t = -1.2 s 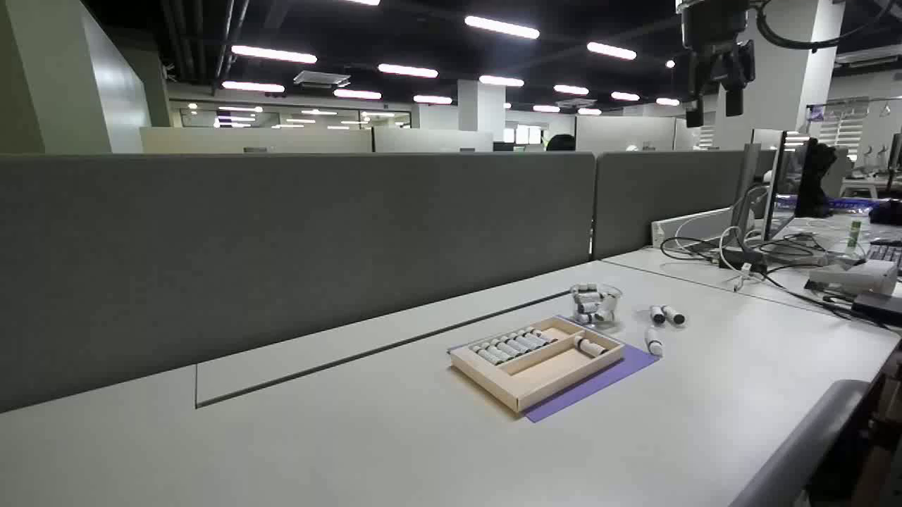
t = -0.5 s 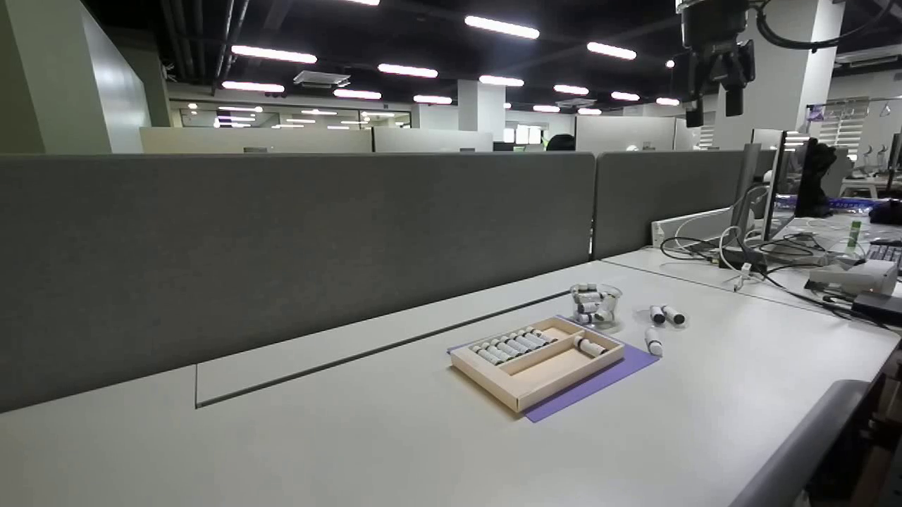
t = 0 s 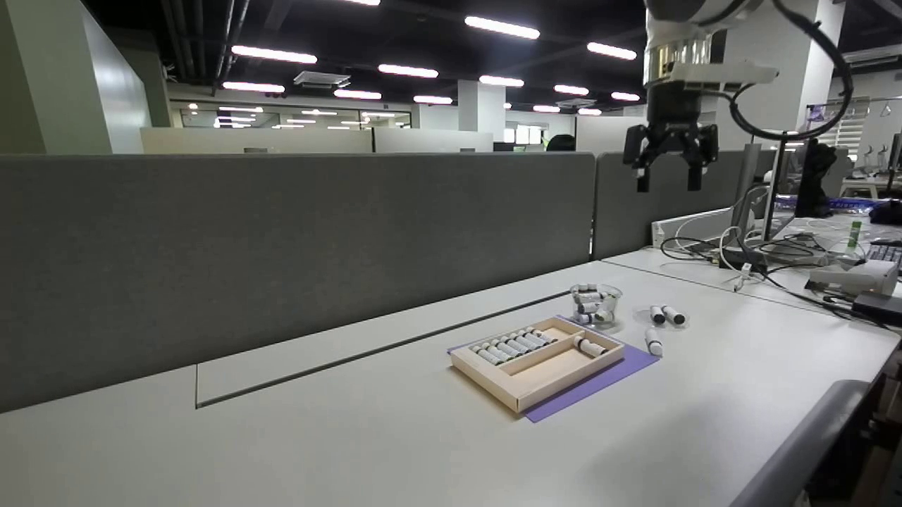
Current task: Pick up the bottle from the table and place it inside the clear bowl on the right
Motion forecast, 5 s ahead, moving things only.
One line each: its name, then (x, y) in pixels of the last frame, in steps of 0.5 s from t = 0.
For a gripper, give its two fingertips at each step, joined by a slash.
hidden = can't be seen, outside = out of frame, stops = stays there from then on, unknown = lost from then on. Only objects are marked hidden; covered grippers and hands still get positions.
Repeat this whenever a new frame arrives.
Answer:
small white bottle: (653, 342) (653, 342) (653, 342) (653, 342) (653, 342) (651, 342) (647, 342) (640, 341) (630, 310) (619, 285) (612, 271)
gripper: (691, 189)/(645, 191) (650, 273)/(601, 273) (668, 303)/(620, 307) (664, 302)/(616, 305) (668, 315)/(623, 308) (665, 333)/(621, 325) (649, 339)/(627, 335) (646, 339)/(635, 337) (637, 312)/(626, 311) (626, 285)/(616, 282) (620, 263)/(611, 259)

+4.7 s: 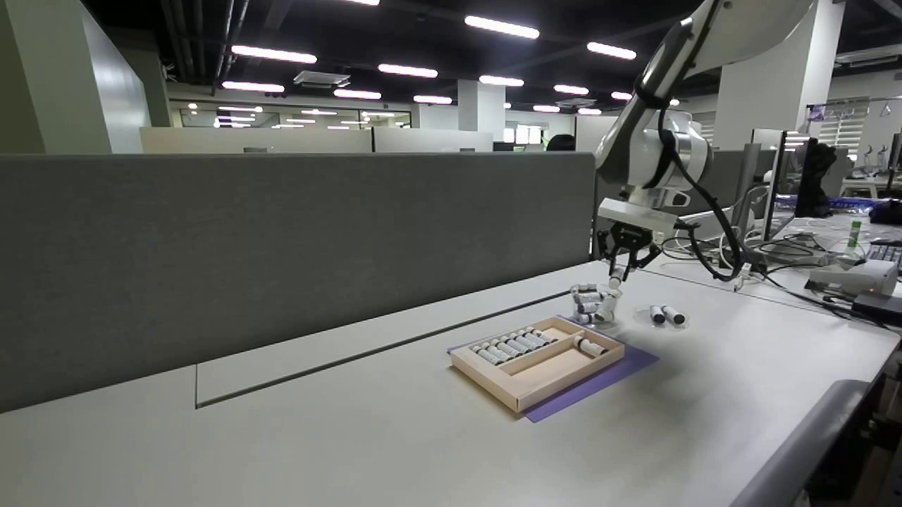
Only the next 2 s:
small white bottle: (616, 279) (611, 267) (609, 280) (602, 296) (602, 296)
gripper: (623, 278)/(613, 274) (619, 263)/(611, 259) (619, 270)/(611, 266) (623, 281)/(603, 271) (630, 265)/(595, 248)

